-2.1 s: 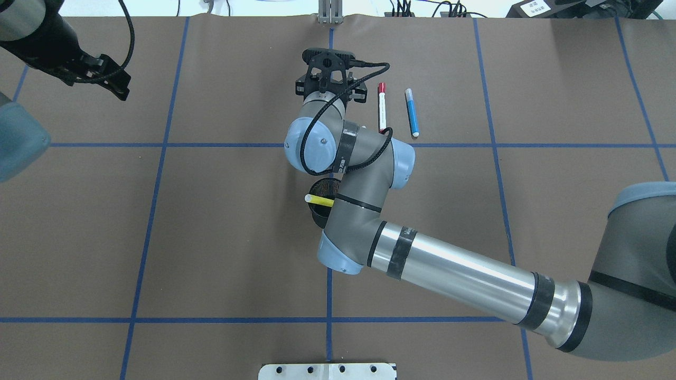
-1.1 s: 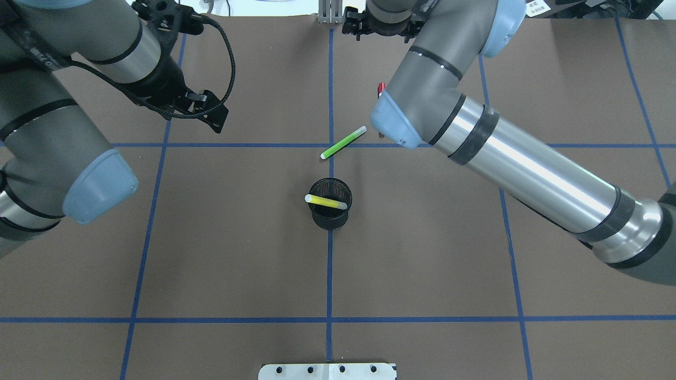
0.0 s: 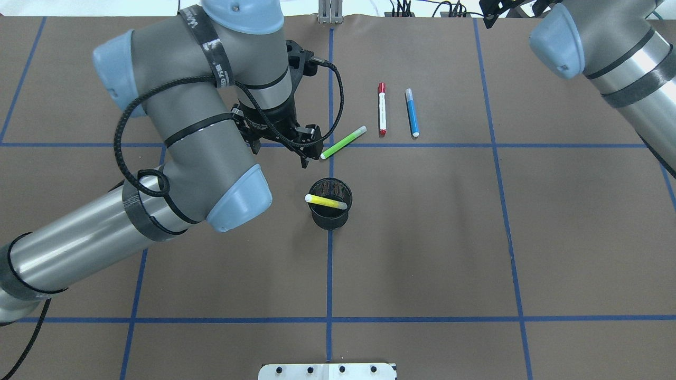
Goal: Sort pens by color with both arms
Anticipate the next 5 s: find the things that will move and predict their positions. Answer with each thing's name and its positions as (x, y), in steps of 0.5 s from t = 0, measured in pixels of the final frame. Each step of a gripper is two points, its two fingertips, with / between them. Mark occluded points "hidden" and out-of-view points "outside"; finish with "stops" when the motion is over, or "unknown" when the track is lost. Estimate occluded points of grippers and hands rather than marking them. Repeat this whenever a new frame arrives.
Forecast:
robot's left gripper: (260, 149)/(304, 162) (286, 161)/(319, 172) (297, 181)/(320, 188) (300, 191)/(322, 199) (298, 192)/(320, 200) (298, 192)/(320, 200) (301, 191)/(322, 198) stops

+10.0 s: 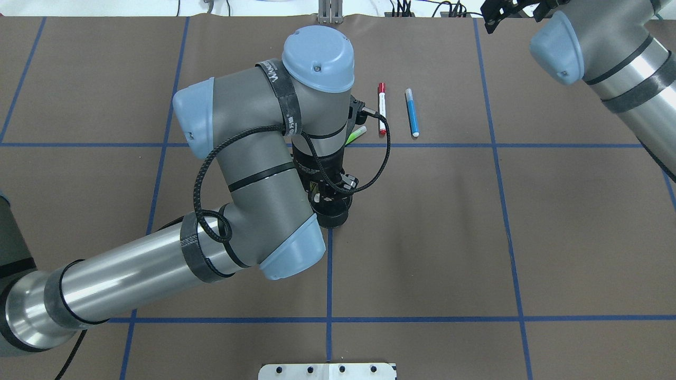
yellow marker: (319, 191) (315, 160) hidden (318, 75) (317, 85) (316, 95) (315, 104) stops
robot's left gripper: (313, 197)/(321, 200) (307, 167)/(316, 170) (307, 122)/(317, 123) (307, 89)/(315, 87) (310, 85)/(317, 84) (309, 107)/(316, 106) (298, 117)/(315, 116) (287, 110)/(324, 109) (212, 96)/(253, 104) (80, 71)/(123, 88) outside
robot's right gripper: (489, 29)/(534, 18) (489, 29)/(534, 18) (489, 29)/(534, 17) (489, 29)/(533, 17) (488, 30)/(533, 18) (488, 30)/(533, 18) (489, 30)/(533, 18) (489, 29)/(533, 17) (527, 44)/(569, 28) (617, 63)/(658, 44) outside

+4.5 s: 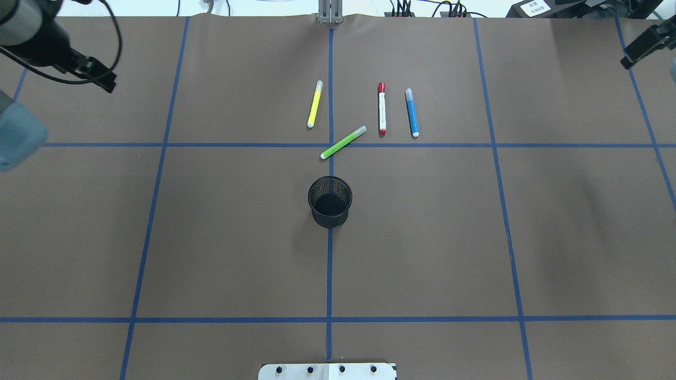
robot's left gripper: (66, 69)/(110, 88) outside outside outside stops
robot's right gripper: (626, 65)/(667, 47) outside outside outside outside stops

